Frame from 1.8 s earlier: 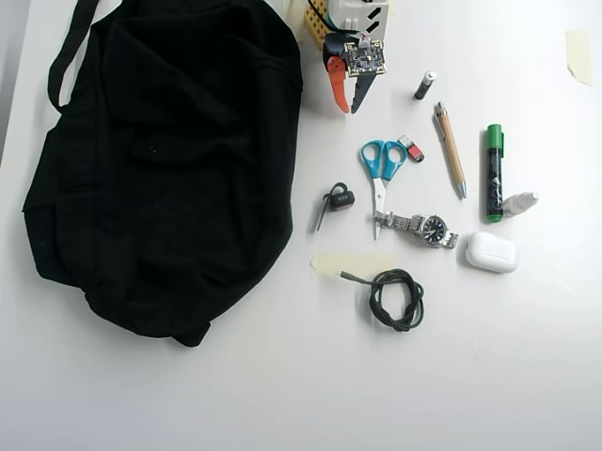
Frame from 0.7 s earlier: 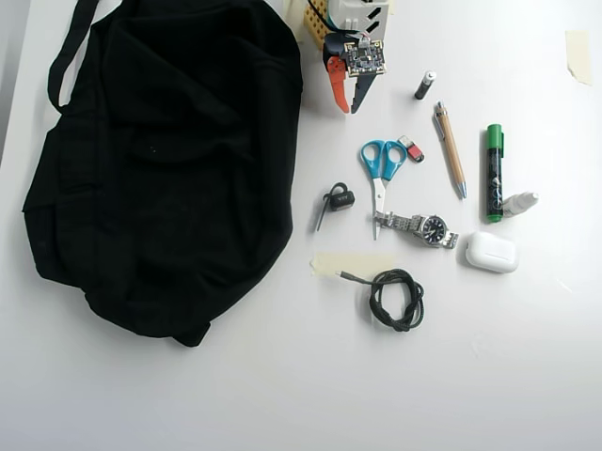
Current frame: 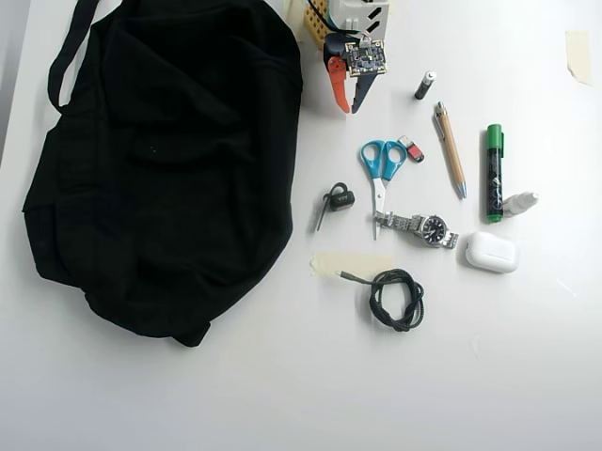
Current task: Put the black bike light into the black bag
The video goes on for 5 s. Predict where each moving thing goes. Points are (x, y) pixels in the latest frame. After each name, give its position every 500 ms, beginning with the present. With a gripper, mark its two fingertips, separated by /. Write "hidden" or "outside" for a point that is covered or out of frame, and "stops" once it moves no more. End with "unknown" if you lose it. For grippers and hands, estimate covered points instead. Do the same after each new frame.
orange and dark grey gripper: (348, 113)/(355, 113) (346, 114)/(355, 113) (359, 122)/(368, 121) (370, 133)/(382, 129) (363, 155)/(382, 150) (311, 197)/(356, 197) (292, 195)/(356, 204) (291, 189)/(363, 202) (291, 190)/(370, 205) (288, 191)/(371, 207) (283, 193)/(367, 209)

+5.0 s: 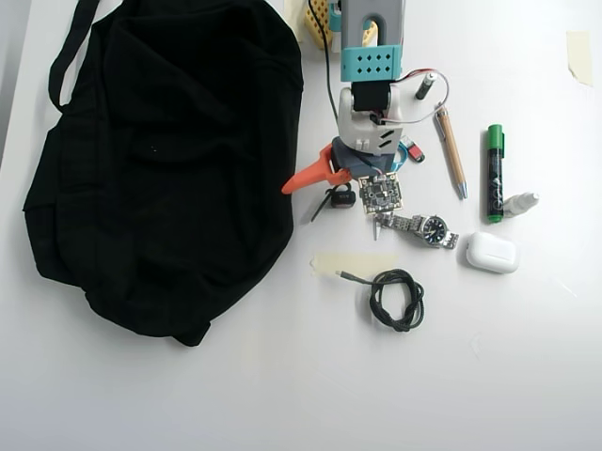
black bike light: (339, 198) (341, 199) (343, 199) (347, 195) (346, 171) (310, 109) (271, 81) (225, 115) hidden (183, 140) (183, 140)
orange and dark grey gripper: (283, 193)/(367, 209) (306, 201)/(365, 208) (324, 209)/(362, 207) (329, 206)/(362, 205) (324, 184)/(362, 184) (284, 124)/(325, 125) (247, 93)/(284, 103) (187, 125)/(213, 144) (229, 118)/(245, 132) (358, 109)/(368, 111) (354, 144)/(362, 144)

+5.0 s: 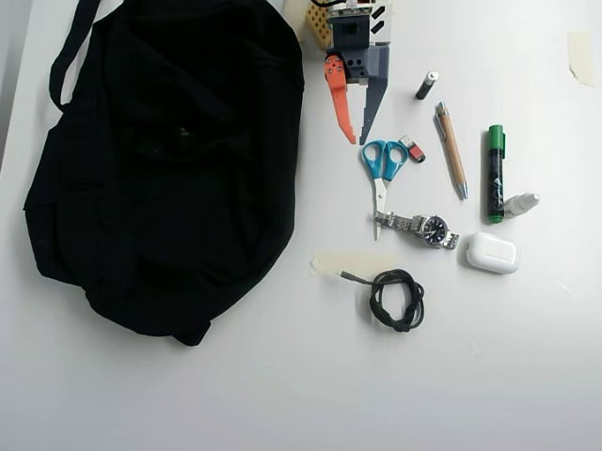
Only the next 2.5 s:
orange and dark grey gripper: (354, 144)/(362, 144) (338, 132)/(345, 133) (342, 119)/(350, 120) stops

